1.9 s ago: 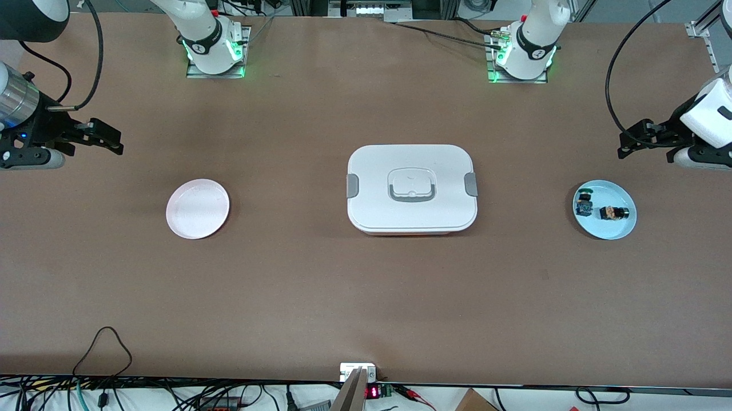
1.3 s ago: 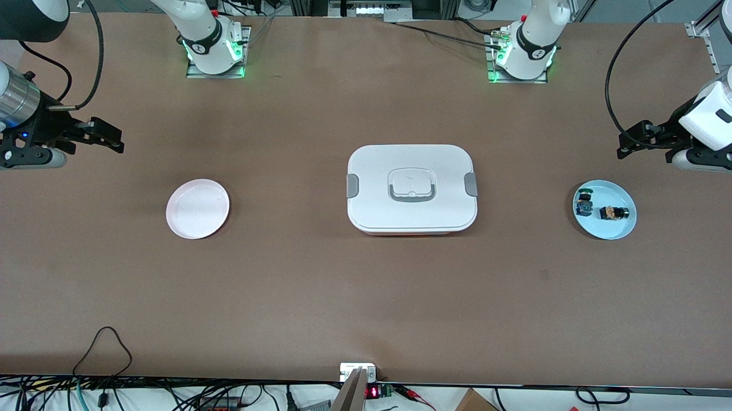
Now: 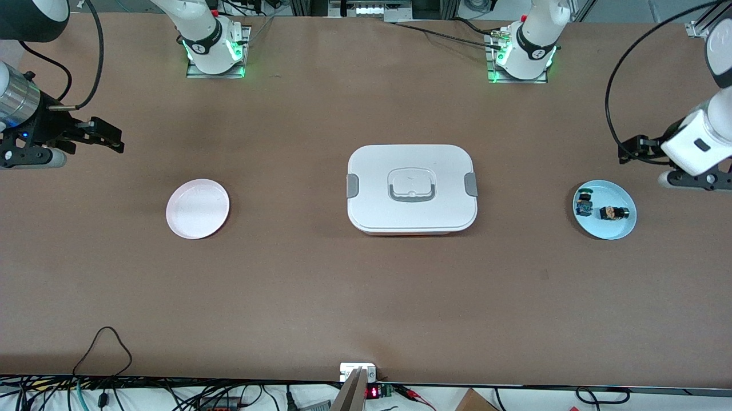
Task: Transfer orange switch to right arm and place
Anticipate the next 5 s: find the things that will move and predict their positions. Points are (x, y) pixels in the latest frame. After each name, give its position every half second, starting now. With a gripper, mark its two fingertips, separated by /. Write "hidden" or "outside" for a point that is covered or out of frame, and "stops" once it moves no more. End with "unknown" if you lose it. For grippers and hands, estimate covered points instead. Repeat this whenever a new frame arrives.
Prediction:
orange and black switch: (614, 212) (614, 212) (614, 212) (614, 212) (614, 212) (614, 212) (614, 212) (614, 211) (616, 201) (597, 185) (532, 188)
robot's left gripper: (621, 159)/(667, 162) (636, 175)/(677, 173) (627, 203)/(664, 204) (612, 220)/(645, 222) (606, 222)/(639, 224) (603, 219)/(635, 221) (599, 214)/(629, 216) (601, 213)/(624, 214) (611, 210)/(636, 215) (592, 183)/(613, 197) (525, 179)/(529, 204)
robot's right gripper: (76, 150)/(120, 149) (77, 150)/(121, 149) (77, 150)/(121, 149) (78, 150)/(122, 149) (78, 150)/(122, 149) (78, 150)/(122, 149) (78, 150)/(122, 149) (78, 150)/(122, 149) (78, 150)/(122, 149) (80, 150)/(124, 149) (132, 151)/(163, 146)

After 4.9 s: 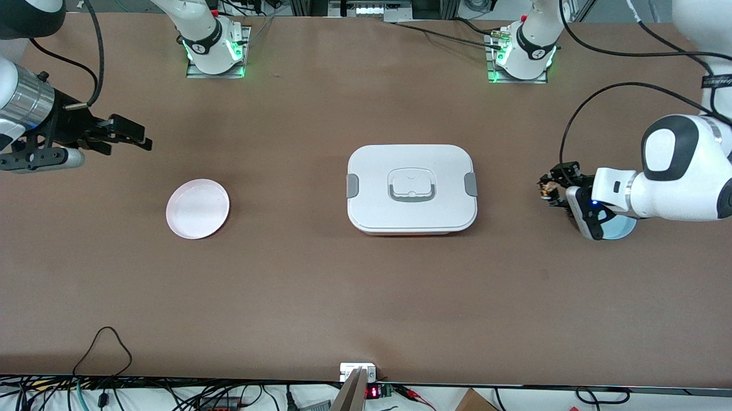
orange and black switch: (550, 190) (488, 185) (427, 181) (373, 176) (351, 165) (329, 154) (316, 147) stops
robot's left gripper: (541, 179)/(551, 202) (482, 171)/(478, 199) (425, 153)/(419, 186) (359, 160)/(360, 193) (323, 147)/(327, 180) (310, 135)/(313, 167) stops
robot's right gripper: (113, 151)/(150, 147) (169, 150)/(188, 140) (220, 149)/(225, 139) (268, 150)/(263, 143) (303, 163)/(295, 152) (328, 154)/(321, 140) (324, 156)/(317, 143) (321, 156)/(313, 144) (319, 155)/(311, 143) (321, 150)/(318, 144) (322, 148)/(318, 141)

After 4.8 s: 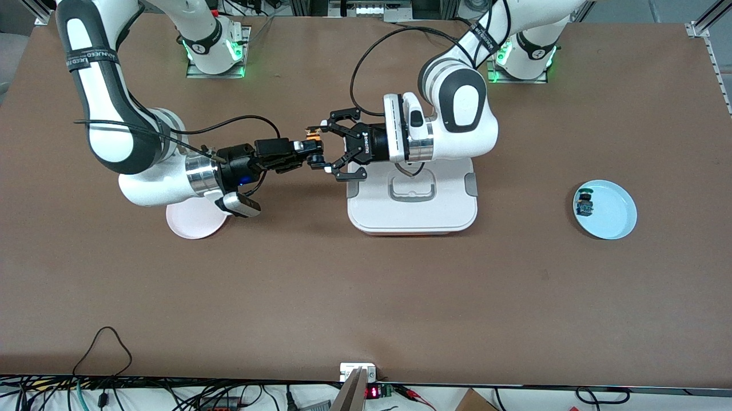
orange and black switch: (316, 147) (315, 146) (315, 144) (293, 145) (256, 149) (201, 164) (168, 194) (180, 202) (193, 201) (199, 205) (200, 205)
robot's left gripper: (308, 133)/(310, 165) (315, 132)/(319, 175) (326, 134)/(329, 178) (385, 143)/(380, 187) (430, 131)/(423, 171) (490, 127)/(495, 163) (532, 130)/(565, 156) (603, 156)/(656, 175) (603, 203)/(654, 218) (596, 191)/(646, 195) (599, 190)/(647, 192)
robot's right gripper: (321, 150)/(318, 144) (322, 149)/(319, 143) (320, 150)/(317, 144) (310, 146)/(309, 138) (260, 154)/(263, 143) (193, 169)/(202, 155) (162, 204)/(168, 189) (179, 208)/(181, 194) (190, 208)/(192, 195) (198, 212)/(200, 199) (190, 220)/(195, 196)

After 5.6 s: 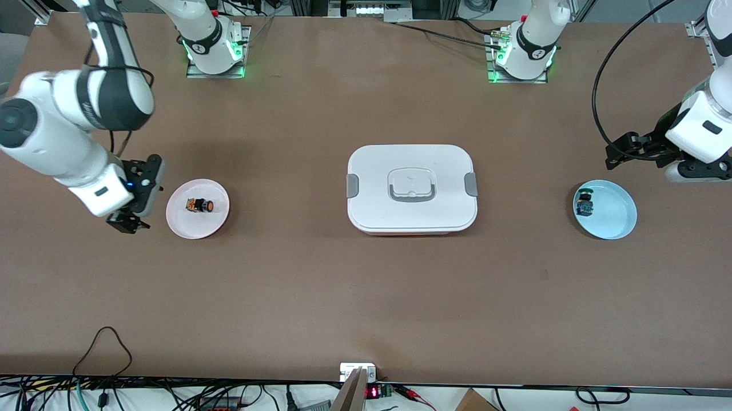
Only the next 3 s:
robot's right gripper: (146, 226)/(158, 191) (126, 216)/(153, 183) (137, 180)/(173, 168) (114, 168)/(153, 164) (60, 167)/(101, 169) (60, 162)/(104, 164) (49, 154)/(94, 156)

